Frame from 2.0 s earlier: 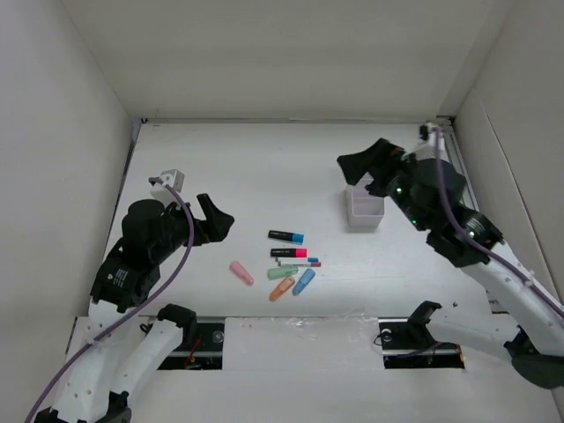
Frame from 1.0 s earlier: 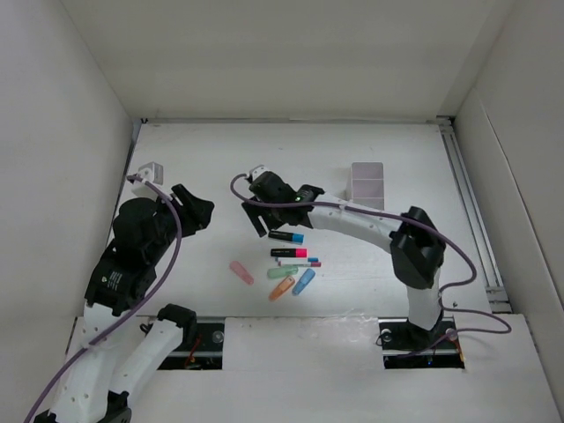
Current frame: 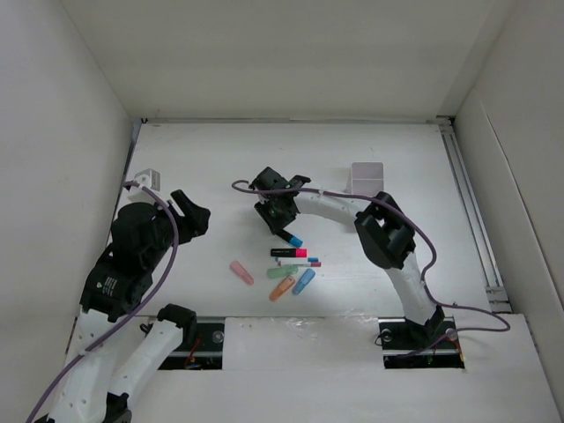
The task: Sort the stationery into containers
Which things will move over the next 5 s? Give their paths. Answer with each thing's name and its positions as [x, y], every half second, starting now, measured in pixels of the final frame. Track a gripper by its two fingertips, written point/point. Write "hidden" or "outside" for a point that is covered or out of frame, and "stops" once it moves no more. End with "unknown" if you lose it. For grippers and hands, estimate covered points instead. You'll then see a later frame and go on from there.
black highlighter with blue cap: [288, 237] [293, 200] [361, 139] hidden hidden hidden [370, 177] stops
robot's left gripper: [186, 216]/[207, 210] [191, 215]/[212, 209] [202, 213]/[221, 209] [208, 212]/[228, 208] [209, 208]/[230, 204] [199, 205]/[222, 199] [183, 184]/[207, 177] [177, 184]/[201, 177] [191, 202]/[214, 196] [196, 210]/[219, 205] [198, 208]/[221, 203]
robot's right gripper: [274, 232]/[280, 228] [286, 186]/[292, 184] [371, 118]/[377, 122] [374, 143]/[379, 147] [376, 137]/[392, 149] [294, 209]/[300, 207] [270, 261]/[289, 247] [270, 264]/[286, 249] [280, 236]/[290, 229] [284, 225]/[293, 222] [287, 233]/[298, 231]

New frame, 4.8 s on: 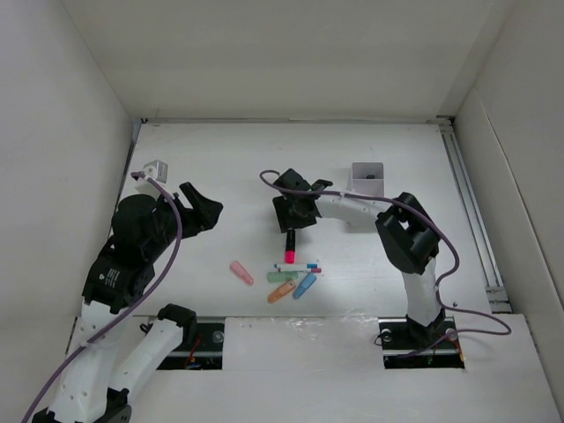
black highlighter with pink cap: [290, 246] [290, 249] [322, 185] [359, 153] hidden hidden hidden [375, 177] stops
robot's left gripper: [198, 209]/[220, 204] [199, 205]/[221, 200] [206, 210]/[228, 206] [213, 215]/[234, 211] [215, 216]/[236, 211] [214, 215]/[235, 210] [181, 191]/[206, 182] [156, 191]/[184, 177] stops
robot's right gripper: [284, 231]/[300, 227] [286, 235]/[292, 234] [300, 186]/[307, 187] [381, 120]/[386, 124] [381, 145]/[387, 149] [370, 146]/[386, 158] [277, 202]/[279, 202] [226, 288]/[243, 277] [227, 268]/[243, 258] [228, 270]/[244, 254] [229, 272]/[242, 259]

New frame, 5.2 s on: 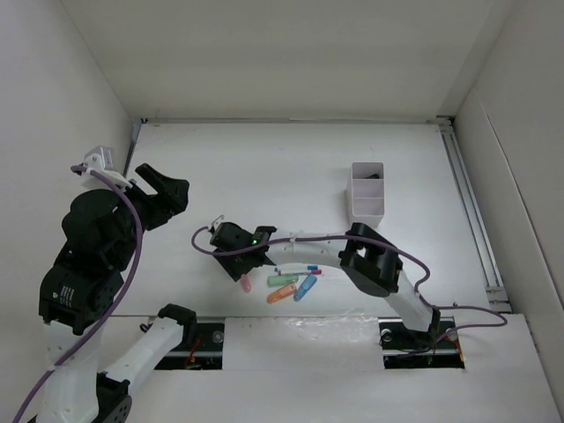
translucent pink highlighter: [243, 278] [264, 247] [339, 157] hidden hidden hidden hidden hidden hidden hidden hidden
robot's left gripper: [158, 193]/[186, 181] [173, 192]/[200, 182] [206, 202]/[230, 194] [211, 202]/[235, 195] [212, 203]/[235, 196] [210, 203]/[234, 196] [204, 205]/[228, 199] [205, 206]/[228, 201] stops
robot's right gripper: [235, 273]/[248, 261] [247, 253]/[253, 249] [357, 126]/[364, 130] [374, 161]/[381, 166] [380, 164]/[387, 170] [372, 167]/[374, 169] [309, 261]/[328, 262] [302, 279]/[323, 280] [307, 277]/[320, 277] [313, 281]/[327, 282] [312, 285]/[335, 288]

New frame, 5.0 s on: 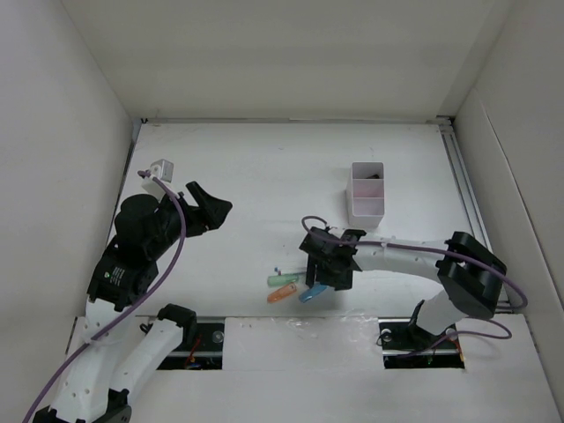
translucent blue highlighter: [313, 292] [314, 293] [315, 293] [318, 271] [340, 215] [377, 172] [374, 182] hidden hidden hidden hidden
robot's left gripper: [207, 207]/[230, 203] [207, 208]/[230, 203] [208, 208]/[231, 204] [208, 208]/[231, 204] [211, 211]/[234, 207] [212, 214]/[235, 210] [212, 214]/[235, 210] [209, 212]/[232, 207] [196, 197]/[221, 190] [176, 174]/[203, 166] [175, 179]/[202, 171]
robot's right gripper: [312, 285]/[335, 288] [308, 291]/[327, 294] [311, 280]/[325, 282] [319, 276]/[327, 277] [368, 165]/[375, 170] [391, 157]/[397, 162] [383, 167]/[391, 174] [368, 176]/[368, 176] [275, 297]/[292, 287] [256, 308]/[270, 288] [259, 309]/[272, 288]

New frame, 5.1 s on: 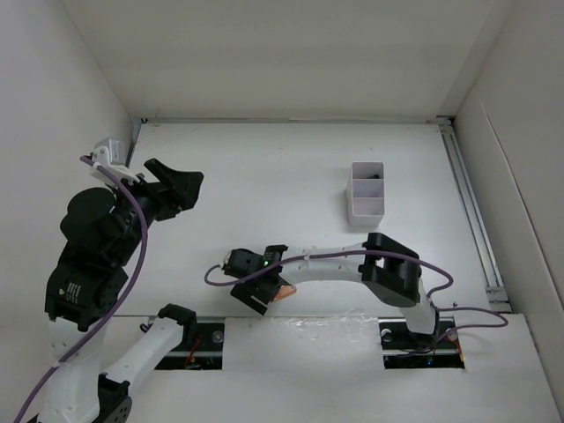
translucent orange highlighter: [281, 293] [283, 293] [289, 296] [293, 296] [305, 255] [345, 185] [375, 169] [375, 179] [376, 190] stops
robot's left gripper: [174, 180]/[201, 172] [175, 183]/[202, 175] [176, 183]/[202, 175] [177, 184]/[203, 176] [184, 185]/[209, 178] [206, 199]/[229, 193] [214, 211]/[236, 206] [213, 211]/[236, 206] [208, 208]/[231, 203] [202, 192]/[226, 187] [199, 195]/[223, 190]
robot's right gripper: [261, 307]/[274, 287] [268, 299]/[275, 289] [271, 302]/[281, 288] [277, 297]/[280, 293] [281, 253]/[285, 250] [348, 152]/[352, 153] [381, 155]/[384, 158] [376, 158]/[387, 166] [349, 177]/[349, 177] [285, 280]/[295, 273] [285, 290]/[301, 278]

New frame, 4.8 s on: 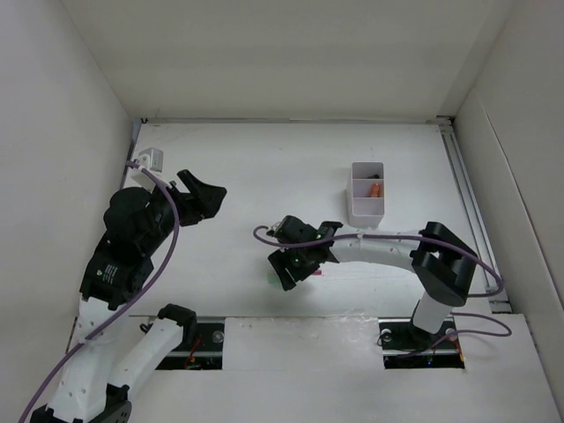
translucent green highlighter: [283, 278] [283, 278] [272, 281] [271, 285] [271, 286] [268, 278] [344, 175] [367, 177] hidden hidden hidden
robot's left gripper: [201, 193]/[224, 188] [199, 197]/[222, 192] [198, 197]/[222, 192] [198, 197]/[222, 191] [193, 194]/[217, 188] [193, 195]/[217, 189] [215, 213]/[237, 208] [220, 212]/[242, 207] [221, 211]/[242, 207] [219, 209]/[241, 204] [213, 196]/[235, 192]
robot's right gripper: [284, 288]/[298, 278] [283, 290]/[299, 278] [275, 297]/[287, 287] [266, 292]/[279, 278] [256, 283]/[265, 274] [256, 268]/[262, 264] [353, 134]/[360, 137] [374, 164]/[380, 168] [375, 163]/[384, 170] [363, 168]/[366, 170] [299, 278]/[303, 276]

